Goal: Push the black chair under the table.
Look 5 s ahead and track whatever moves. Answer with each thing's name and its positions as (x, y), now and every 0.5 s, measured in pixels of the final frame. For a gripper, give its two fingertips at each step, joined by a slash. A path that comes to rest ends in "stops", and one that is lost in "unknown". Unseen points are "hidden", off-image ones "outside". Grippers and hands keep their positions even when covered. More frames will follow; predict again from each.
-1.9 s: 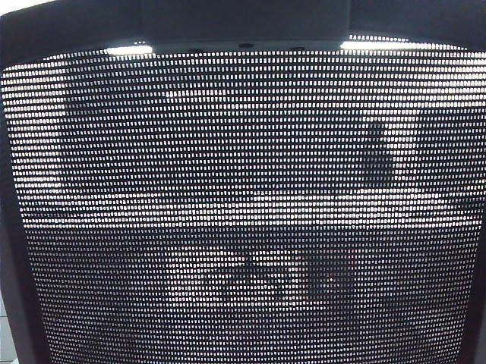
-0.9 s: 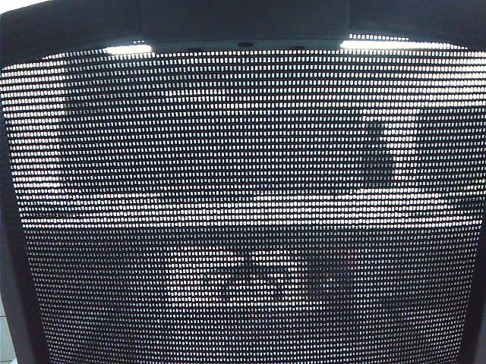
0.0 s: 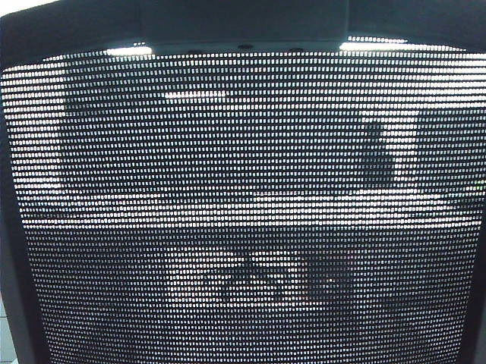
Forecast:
black mesh office chair: (246, 190) (245, 190) (245, 190) (245, 190) (245, 190) (245, 190) (244, 191) (243, 192) (240, 194) (236, 198) (234, 200)
robot's left gripper: outside outside outside outside outside outside (9, 73)/(10, 73) (16, 79)/(16, 78) (40, 96)/(41, 96) (60, 114)/(60, 113) (74, 127)/(74, 126)
robot's right gripper: outside outside outside outside (471, 53)/(472, 55) (481, 61)/(482, 62) (477, 57)/(478, 58) (458, 68)/(460, 69) (435, 76)/(436, 77) (410, 102)/(411, 103) (387, 105)/(388, 105)

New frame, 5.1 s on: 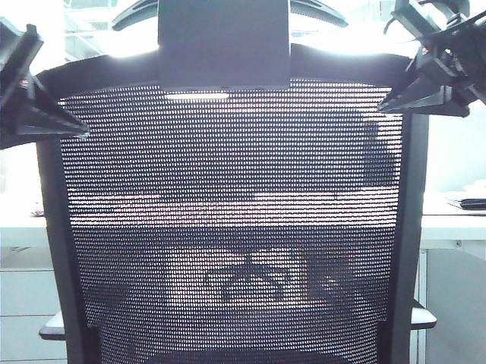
black mesh office chair: (234, 200) (234, 202) (238, 203) (243, 205) (245, 206) stops
robot's left gripper: (82, 128)/(82, 128) (96, 130)/(96, 130) (116, 135)/(116, 135) (129, 138)/(129, 137) (135, 132)/(135, 132) (145, 135)/(145, 135) (154, 133)/(155, 133) (153, 102)/(153, 102) (92, 53)/(92, 52) outside outside
robot's right gripper: (384, 105)/(385, 106) (365, 109)/(366, 110) (344, 119)/(344, 119) (348, 121)/(349, 122) (339, 123)/(339, 123) (336, 125)/(337, 125) (336, 125)/(337, 125) (344, 90)/(344, 91) (402, 32)/(403, 33) outside outside

